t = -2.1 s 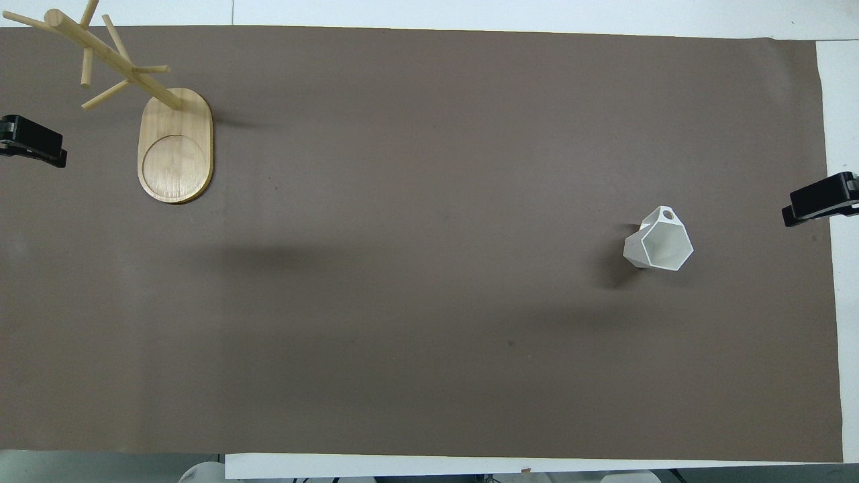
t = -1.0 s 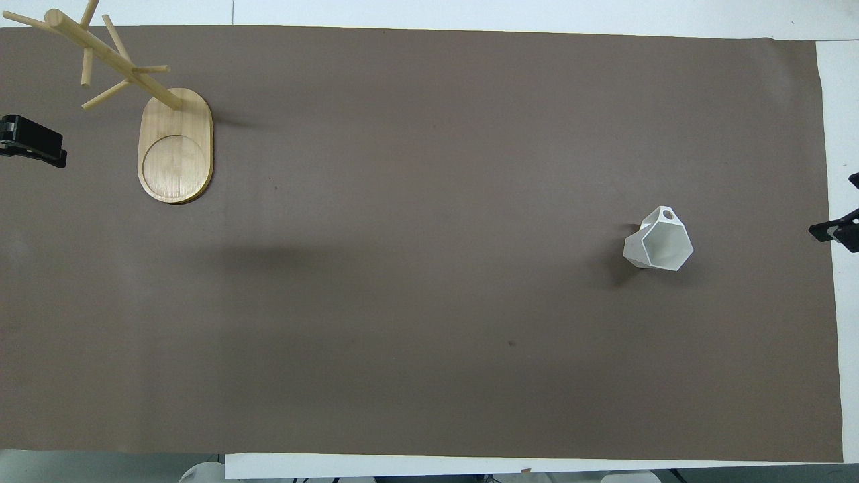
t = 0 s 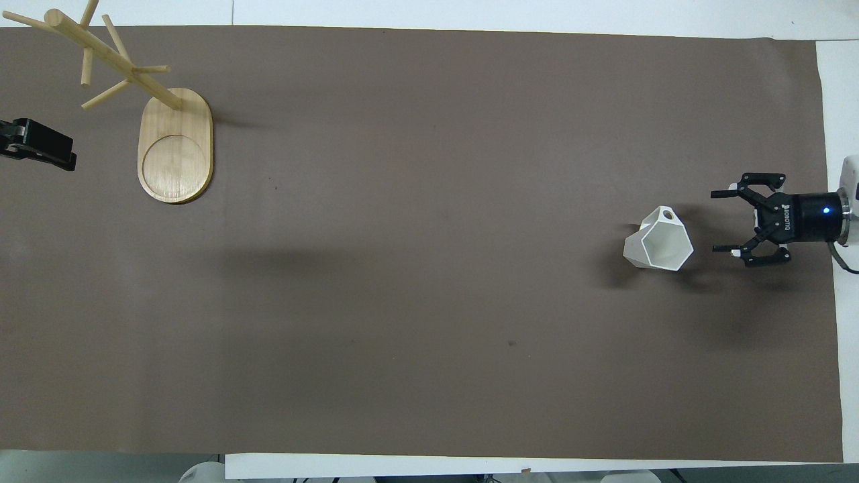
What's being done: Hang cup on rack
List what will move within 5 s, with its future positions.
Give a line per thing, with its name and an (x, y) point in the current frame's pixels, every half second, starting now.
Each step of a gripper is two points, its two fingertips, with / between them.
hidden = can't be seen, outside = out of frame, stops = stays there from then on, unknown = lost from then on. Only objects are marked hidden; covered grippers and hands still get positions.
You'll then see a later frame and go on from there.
white faceted cup: (658, 240) (658, 240) (658, 240) (656, 241) (653, 243) (636, 241) (572, 213) (487, 194) (458, 195) (458, 194) (450, 188)
robot's left gripper: (66, 161)/outside (74, 166)/(0, 165) (77, 161)/(11, 170) (84, 165)/(19, 175) (101, 164)/(35, 177) (138, 169)/(68, 176) (283, 198)/(213, 204) (398, 177)/(336, 199) (459, 174)/(400, 203) (455, 184)/(401, 210) (436, 209)/(431, 212)
robot's right gripper: (711, 195)/(713, 244) (679, 220)/(681, 267) (668, 223)/(670, 270) (653, 221)/(656, 268) (637, 229)/(640, 276) (619, 231)/(623, 271) (548, 196)/(554, 237) (473, 183)/(473, 227) (448, 182)/(445, 226) stops

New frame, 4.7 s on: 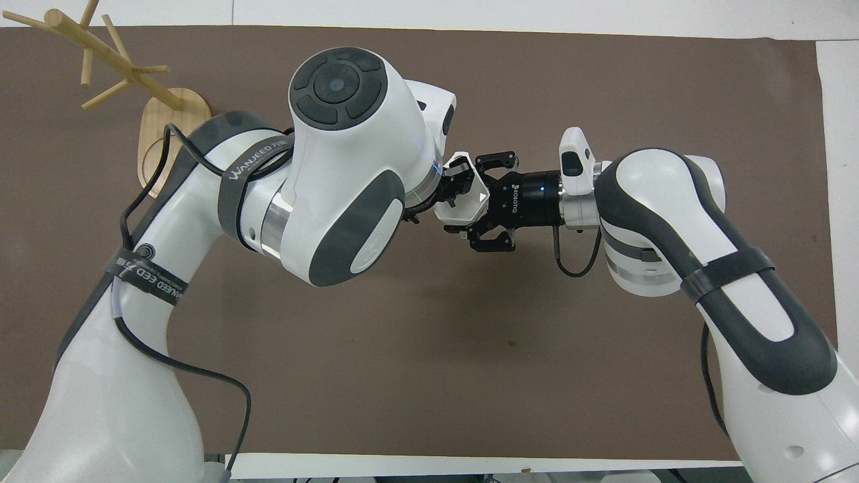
white faceted cup: (458, 193) (446, 185) (426, 168) (324, 79) (281, 76) (240, 74) (214, 75) (190, 83) (172, 89) stops
robot's left gripper: (449, 196)/(413, 213) (434, 209)/(432, 210) (407, 188)/(405, 190) (307, 105)/(305, 106) (279, 103)/(278, 104) (227, 96)/(226, 98) (211, 97)/(211, 99) (192, 101)/(192, 103) (172, 106)/(172, 114) (175, 101)/(172, 147) (192, 137)/(173, 181)
robot's right gripper: (451, 182)/(447, 225) (448, 182)/(444, 226) (491, 170)/(489, 224) (667, 187)/(676, 243) (783, 169)/(769, 225) (849, 190)/(785, 225) outside/(790, 224) stops

